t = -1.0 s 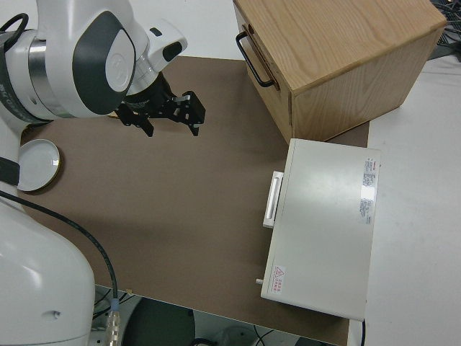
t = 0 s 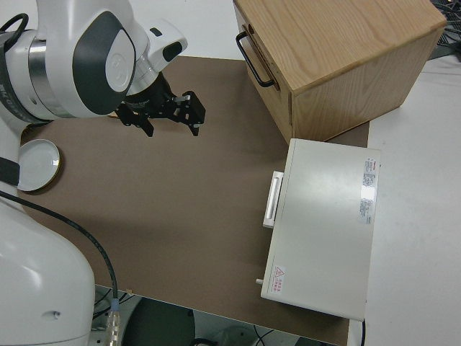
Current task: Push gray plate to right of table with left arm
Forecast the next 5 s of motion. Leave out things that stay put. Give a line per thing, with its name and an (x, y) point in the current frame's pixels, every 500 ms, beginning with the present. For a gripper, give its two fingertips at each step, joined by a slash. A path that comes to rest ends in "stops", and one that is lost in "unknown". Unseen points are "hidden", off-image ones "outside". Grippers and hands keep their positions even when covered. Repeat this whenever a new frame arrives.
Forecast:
gray plate: (35, 165) (35, 165) (35, 165) (35, 165) (35, 165) (35, 165) (35, 165) (35, 165) (36, 165) (39, 166) (64, 174)
left gripper: outside outside outside outside outside (22, 159)/(1, 161) (21, 162)/(4, 165) (20, 166)/(7, 168) (19, 167)/(11, 169) (19, 168)/(17, 170) (43, 175)/(41, 177)

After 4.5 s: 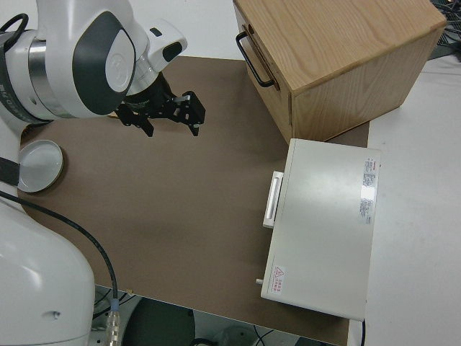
gray plate: (37, 166) (62, 174) (87, 181) (110, 187) (131, 190) (151, 194) (158, 196) (162, 197) stops
left gripper: (17, 167)/(15, 169) (41, 174)/(39, 177) (65, 181)/(63, 184) (87, 187)/(85, 190) (108, 191)/(106, 195) (128, 196)/(127, 199) (134, 197)/(122, 201) (135, 197)/(112, 201) (92, 178)/(66, 180) (48, 158)/(22, 159) outside

